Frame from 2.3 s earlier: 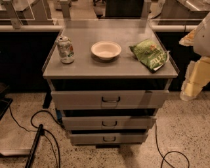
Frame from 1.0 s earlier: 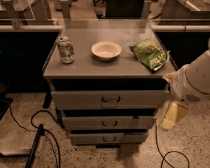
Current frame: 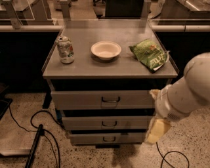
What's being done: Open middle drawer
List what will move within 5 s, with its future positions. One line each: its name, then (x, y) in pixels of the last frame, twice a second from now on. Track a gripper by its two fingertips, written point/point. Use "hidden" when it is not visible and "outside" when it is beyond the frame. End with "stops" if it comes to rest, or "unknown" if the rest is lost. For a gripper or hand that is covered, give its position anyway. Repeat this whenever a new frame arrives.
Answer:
robot gripper with yellow fingers: (150, 92)/(148, 143) (145, 104)/(141, 151) (142, 108)/(137, 154) (136, 117)/(129, 159) (130, 126)/(122, 164) (126, 132)/(116, 167) (124, 132)/(113, 166) (125, 129)/(112, 159) (126, 122)/(112, 148) (126, 122)/(112, 148) (126, 121)/(111, 147)

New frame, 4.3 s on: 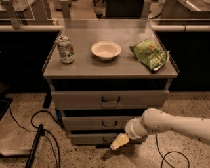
gray drawer with black handle: (109, 122) (109, 122) (109, 122) (109, 122) (109, 122) (109, 122) (109, 123) (109, 124) (109, 130) (110, 134) (110, 134)
robot gripper with yellow fingers: (126, 122)/(112, 148) (126, 121)/(111, 147) (126, 119)/(110, 144) (125, 116)/(110, 139) (125, 115)/(110, 136) (124, 115)/(109, 135) (124, 115)/(109, 136) (125, 117)/(111, 140) (126, 122)/(113, 147) (127, 127)/(114, 152) (132, 130)/(119, 159)

